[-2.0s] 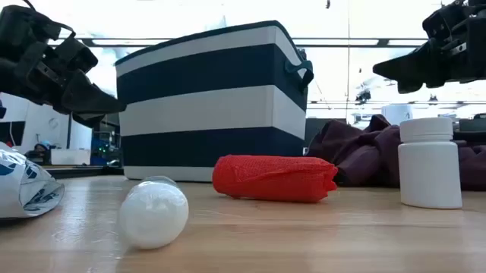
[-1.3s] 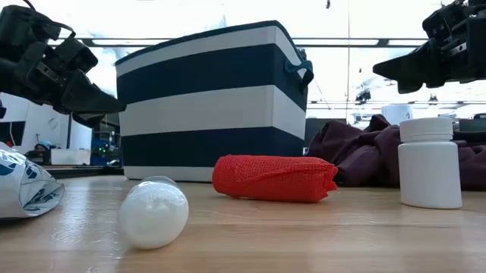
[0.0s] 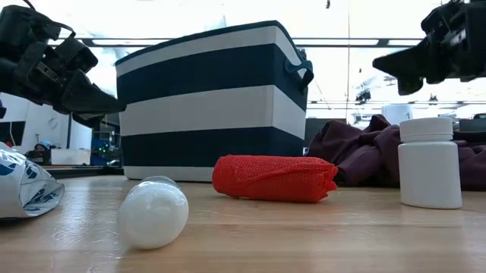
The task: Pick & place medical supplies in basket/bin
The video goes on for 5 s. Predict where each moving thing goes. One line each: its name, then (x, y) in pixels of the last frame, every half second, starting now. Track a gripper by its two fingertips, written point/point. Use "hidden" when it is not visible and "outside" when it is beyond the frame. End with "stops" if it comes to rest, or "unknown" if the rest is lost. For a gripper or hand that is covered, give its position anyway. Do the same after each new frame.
white pill bottle: (430, 163) (430, 163) (430, 163) (430, 163) (430, 163) (430, 163) (428, 163) (380, 127) (265, 37) hidden hidden
right gripper: (373, 62)/(374, 64) (372, 55)/(368, 65) (357, 41)/(347, 69) (404, 7)/(383, 70) (441, 104)/(392, 128) (460, 154)/(400, 152) (436, 159)/(399, 155) (384, 123)/(361, 121) (271, 35)/(257, 35) (218, 25)/(210, 25) (204, 66)/(200, 67)

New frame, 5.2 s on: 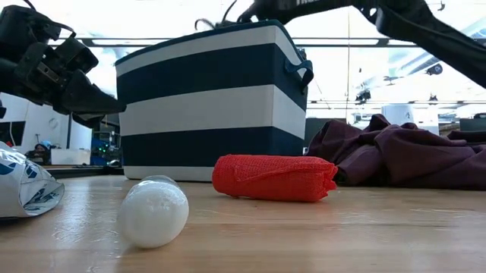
red bandage roll: (274, 178) (274, 178) (274, 178) (274, 178) (274, 178) (274, 178) (274, 178) (270, 176) (263, 173) (204, 55) (214, 40)
right gripper: (199, 82)/(196, 84) (196, 125)/(193, 127) (205, 123)/(182, 125) (226, 68)/(203, 71) outside (287, 33)/(292, 29) (268, 93)/(276, 96) (263, 155)/(270, 156) (275, 190)/(278, 180) (219, 66)/(229, 66) (227, 49)/(233, 50)

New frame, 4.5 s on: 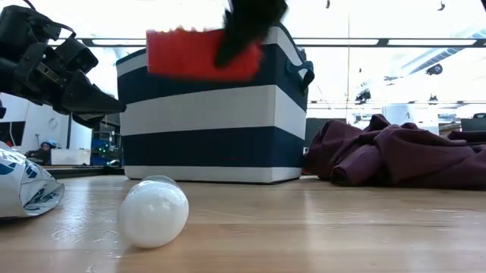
red bandage roll: (204, 55) (214, 40) (220, 31) hidden hidden hidden hidden hidden hidden hidden hidden
glossy white rounded bottle: (153, 212) (153, 212) (153, 212) (153, 212) (153, 212) (153, 212) (153, 212) (153, 212) (153, 212) (153, 212) (205, 158)
right gripper: (219, 66)/(229, 66) (227, 49)/(233, 50) (233, 59)/(237, 60) (236, 83)/(241, 85) outside outside outside outside (200, 131)/(105, 89) (210, 209)/(118, 202) (229, 163)/(184, 160)

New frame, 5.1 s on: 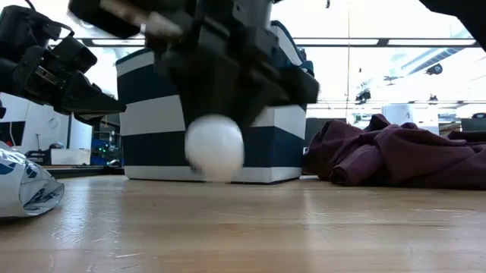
left gripper: (126, 108)/(124, 106) (126, 108)/(124, 106) (126, 108)/(124, 106) (126, 108)/(124, 106) (126, 108)/(124, 106) (126, 108)/(124, 106) (126, 108)/(124, 106) (129, 102)/(127, 100) (132, 98)/(130, 97) (121, 44)/(130, 60) outside
right gripper: (232, 154)/(197, 152) outside outside (254, 59)/(241, 61) (262, 72)/(234, 74) (247, 39)/(219, 34) outside (364, 22)/(360, 34) (371, 41)/(370, 47) (375, 59)/(376, 61) (374, 63)/(375, 65)

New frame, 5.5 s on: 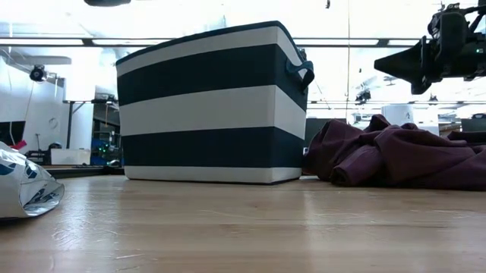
white and blue Vakly packet: (11, 181) (11, 181) (11, 181) (6, 188) (4, 185) (2, 182) (3, 158) (27, 100) (107, 153) (130, 183) (131, 184)
left gripper: outside outside (0, 99)/(0, 106) (0, 159)/(0, 155) (0, 168)/(0, 164) (0, 176)/(0, 173) (0, 143)/(0, 144) outside (34, 0)/(72, 0) (34, 0)/(72, 0) (46, 0)/(96, 0)

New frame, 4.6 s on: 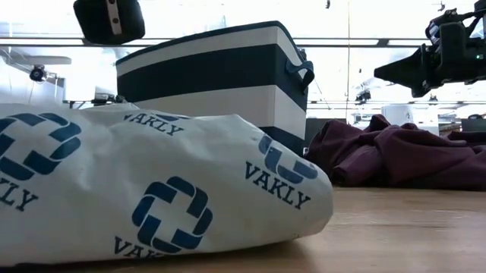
white and blue Vakly packet: (131, 184) (131, 184) (131, 184) (130, 184) (128, 187) (119, 183) (96, 158) (102, 111) (125, 49) hidden hidden
left gripper: (34, 0)/(72, 0) (49, 0)/(102, 0) (19, 26)/(84, 64) (4, 56)/(87, 114) (28, 89)/(105, 143) (63, 117)/(103, 147) (55, 104)/(88, 126) outside outside outside outside

